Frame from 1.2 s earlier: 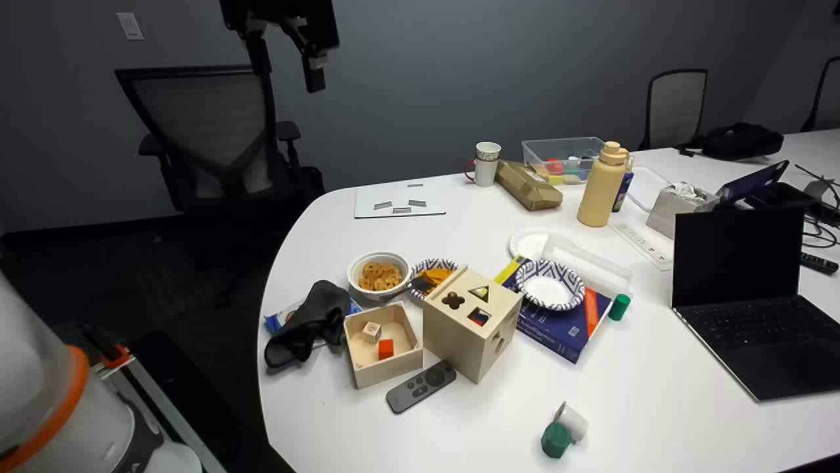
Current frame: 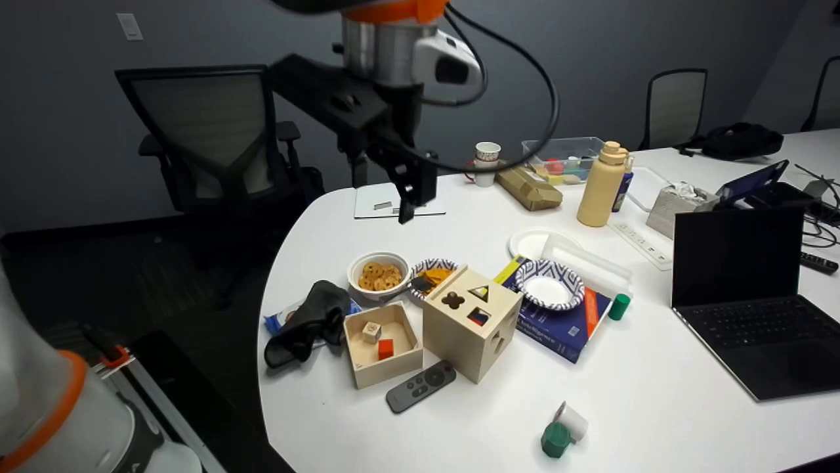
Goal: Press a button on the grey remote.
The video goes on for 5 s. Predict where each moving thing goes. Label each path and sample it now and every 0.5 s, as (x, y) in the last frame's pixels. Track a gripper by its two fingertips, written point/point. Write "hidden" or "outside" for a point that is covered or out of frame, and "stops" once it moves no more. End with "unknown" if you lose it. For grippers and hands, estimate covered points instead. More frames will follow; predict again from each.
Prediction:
gripper: (404, 219)/(361, 188) (435, 297)/(399, 260) (427, 339)/(413, 322) (419, 353)/(419, 352) (425, 364)/(425, 364) (425, 376)/(425, 376) (426, 377)/(425, 377) (426, 377)/(425, 376) (426, 377)/(425, 377) (429, 380)/(429, 380) (431, 366)/(431, 365)

